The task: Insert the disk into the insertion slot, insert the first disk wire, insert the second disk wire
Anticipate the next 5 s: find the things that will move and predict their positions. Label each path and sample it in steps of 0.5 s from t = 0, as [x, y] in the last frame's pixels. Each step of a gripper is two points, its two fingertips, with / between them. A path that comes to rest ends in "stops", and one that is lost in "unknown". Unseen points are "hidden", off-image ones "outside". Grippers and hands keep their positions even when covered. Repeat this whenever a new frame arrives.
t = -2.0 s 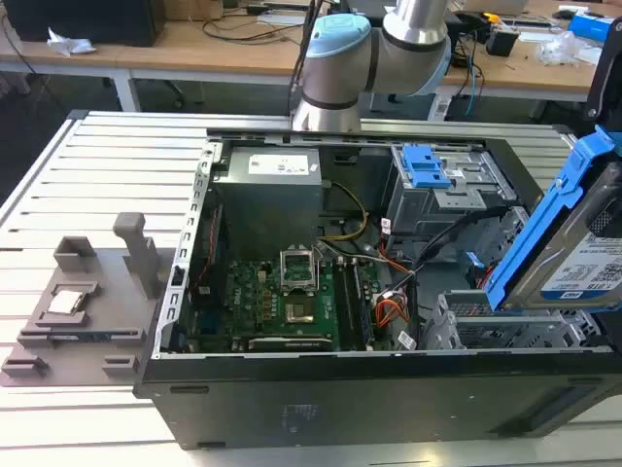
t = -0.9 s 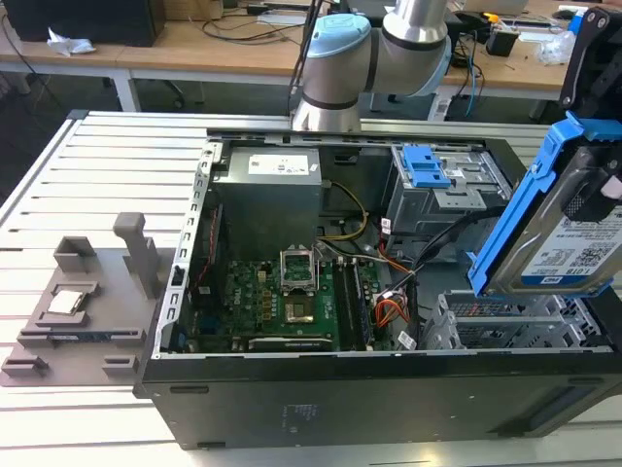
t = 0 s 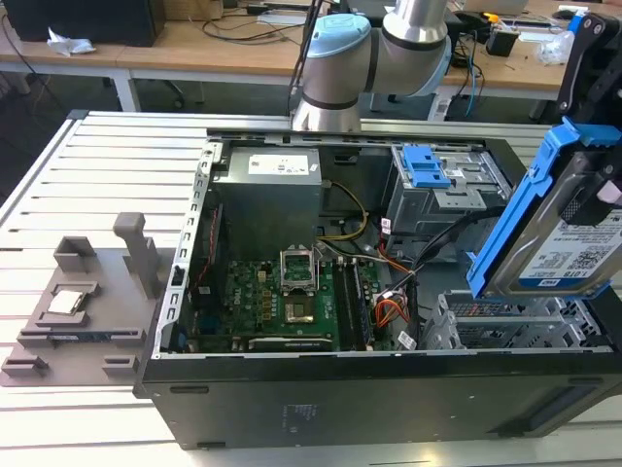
hard disk in blue caddy: [581, 220] [579, 222] [577, 225] [575, 227] [573, 230] [570, 233] [567, 238] [564, 243] [562, 246] [562, 241] [561, 239]
gripper: [559, 188]/[579, 215] [557, 190]/[577, 217] [556, 193]/[575, 220] [554, 196]/[573, 223] [552, 199]/[571, 225] [549, 203]/[568, 229] [547, 207]/[565, 233] [544, 211]/[561, 238] [541, 215]/[558, 242] [542, 213]/[559, 239] [541, 208]/[558, 234]

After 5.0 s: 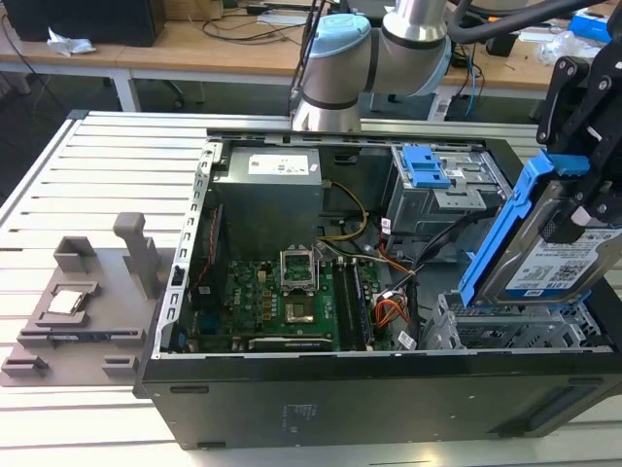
hard disk in blue caddy: [561, 239] [558, 242] [557, 243] [555, 246] [553, 248] [551, 251] [548, 252] [545, 251] [542, 252] [539, 254] [537, 257]
gripper: [541, 208]/[558, 234] [539, 210]/[556, 235] [538, 212]/[554, 237] [536, 214]/[552, 239] [535, 217]/[550, 242] [532, 220]/[548, 245] [530, 222]/[545, 247] [526, 222]/[541, 246] [523, 221]/[537, 246] [519, 226]/[533, 250] [517, 229]/[530, 253]

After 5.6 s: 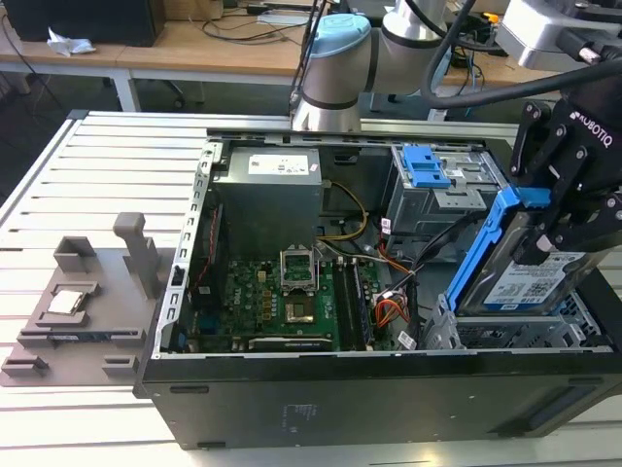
hard disk in blue caddy: [535, 261] [533, 262] [530, 266] [528, 269] [525, 272] [495, 323] [488, 336] stops
gripper: [515, 232]/[528, 256] [513, 235]/[526, 259] [511, 238]/[524, 262] [509, 242]/[521, 266] [506, 246]/[518, 270] [506, 246]/[518, 270] [506, 246]/[519, 271] [511, 258]/[512, 259] [511, 258]/[512, 259] [513, 258]/[513, 259] [522, 257]/[523, 257]

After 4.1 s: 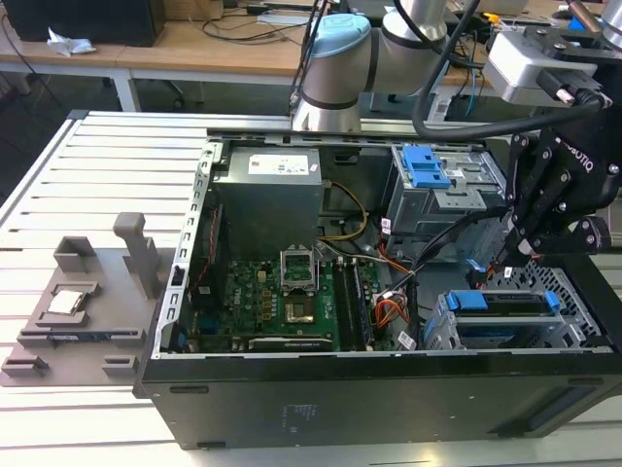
gripper: [511, 258]/[512, 259] [514, 258]/[514, 258] [524, 258]/[524, 258] [523, 268]/[523, 268] [527, 270]/[527, 271] [527, 270]/[527, 271] [527, 270]/[527, 271] [527, 270]/[527, 271] [535, 268]/[536, 269] [552, 262]/[552, 263] [552, 261]/[553, 264]

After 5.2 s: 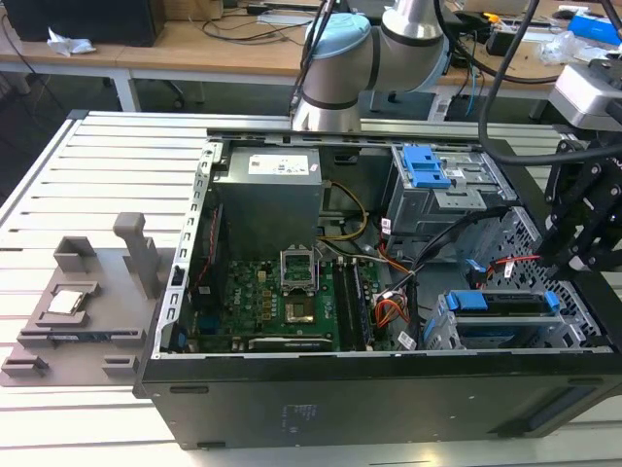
gripper: [547, 254]/[559, 272] [546, 251]/[560, 273] [544, 243]/[557, 264] [548, 242]/[561, 262] [563, 240]/[578, 261] [563, 242]/[578, 261] [547, 244]/[561, 263] [542, 246]/[556, 264] [543, 248]/[557, 266] [543, 249]/[557, 266] [548, 255]/[552, 260]

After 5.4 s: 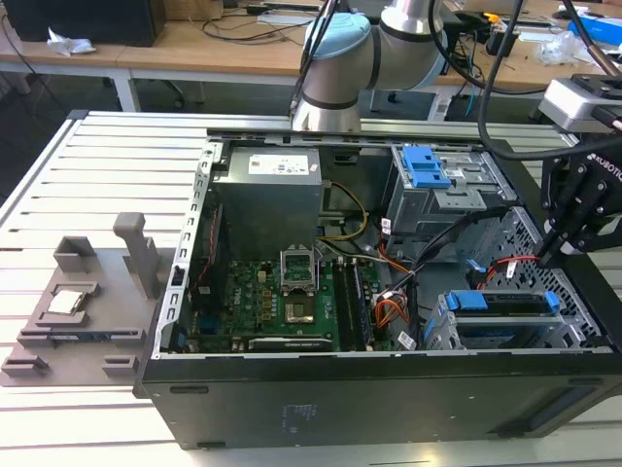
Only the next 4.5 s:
red disk wire with black connector: [514, 262] [512, 261] [510, 259] [507, 258] [503, 258] [497, 258] [492, 258] [486, 259] [484, 260] [487, 265]
gripper: [548, 255]/[552, 260] [549, 254]/[553, 259] [552, 250]/[556, 255] [547, 250]/[551, 255] [532, 251]/[536, 255] [519, 251]/[523, 256] [510, 251]/[513, 256] [509, 251]/[513, 256] [511, 254]/[514, 259] [516, 263]/[519, 268]

